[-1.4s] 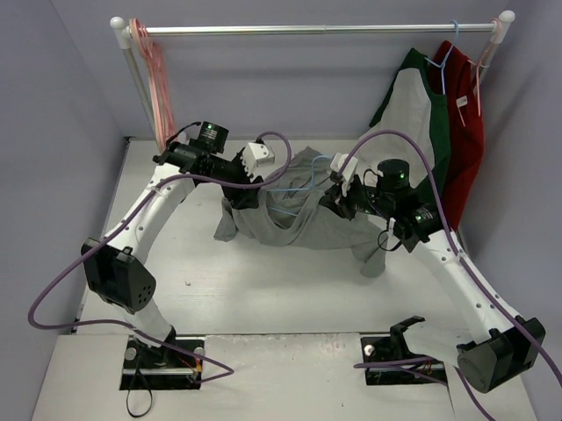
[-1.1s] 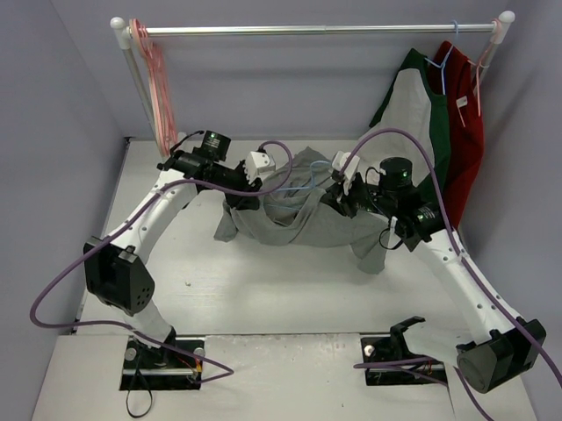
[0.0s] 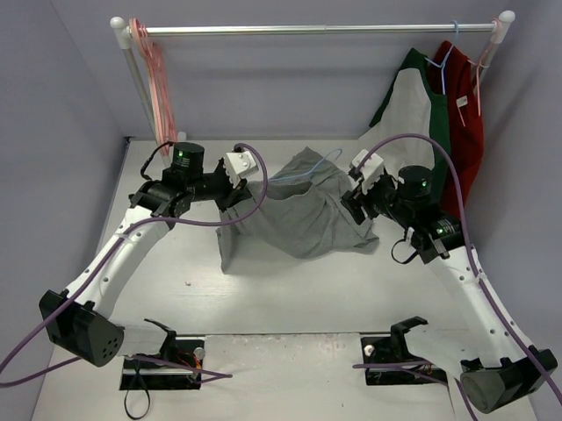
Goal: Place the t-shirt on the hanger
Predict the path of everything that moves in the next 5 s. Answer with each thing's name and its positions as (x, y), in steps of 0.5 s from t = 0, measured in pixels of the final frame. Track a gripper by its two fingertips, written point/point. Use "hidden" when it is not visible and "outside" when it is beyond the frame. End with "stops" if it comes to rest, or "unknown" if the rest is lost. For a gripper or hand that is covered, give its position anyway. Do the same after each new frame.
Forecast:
grey t-shirt: (297, 210) (297, 210) (298, 210) (298, 211) (297, 211) (298, 212) (299, 212) (297, 206) (294, 187) (294, 161) (276, 160)
light blue hanger: (297, 182) (297, 173) (297, 170) (296, 170) (295, 172) (292, 174) (290, 176) (290, 167) (290, 136) (296, 98) (278, 69)
robot's left gripper: (250, 193)/(251, 194) (252, 185)/(253, 185) (252, 184)/(253, 184) (252, 185)/(253, 186) (253, 188)/(253, 189) (251, 192)/(252, 193) (255, 196)/(258, 199) (256, 193)/(256, 193) (252, 173)/(253, 173) (254, 107)/(255, 108) (228, 109)/(229, 110)
robot's right gripper: (342, 200)/(357, 184) (339, 191)/(356, 181) (319, 164)/(333, 162) (308, 158)/(316, 157) (304, 151)/(309, 151) (301, 145)/(302, 145) (292, 154)/(293, 154) (294, 144)/(295, 143) (301, 145)/(325, 134) (363, 142)/(398, 129) (365, 146)/(401, 134)

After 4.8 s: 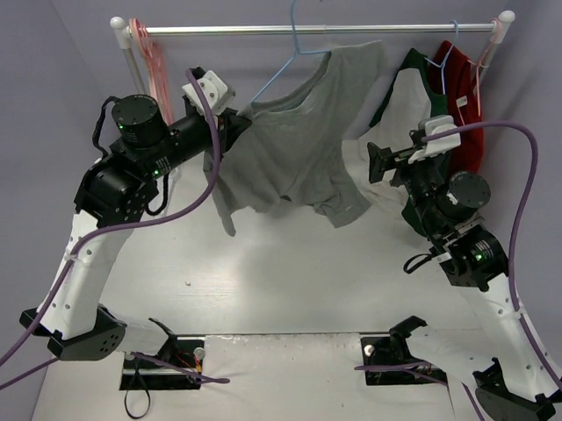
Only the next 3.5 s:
grey t-shirt: (297, 140) (268, 168) (271, 165) (275, 165) stops
light blue hanger: (305, 70) (263, 68) (261, 62) (265, 71) (265, 84) stops
robot's left gripper: (248, 118)/(249, 119) (235, 129)/(236, 129) (236, 104)/(237, 104) (243, 114)/(247, 115) (206, 133)/(235, 140) (164, 208)/(193, 217) (161, 219)/(190, 227) (165, 215)/(193, 223)
robot's right gripper: (370, 143)/(407, 132) (364, 149)/(399, 138) (363, 155)/(398, 144) (365, 166)/(399, 154) (366, 178)/(404, 166) (379, 200)/(419, 191) (390, 216)/(428, 210) (401, 220)/(439, 216)

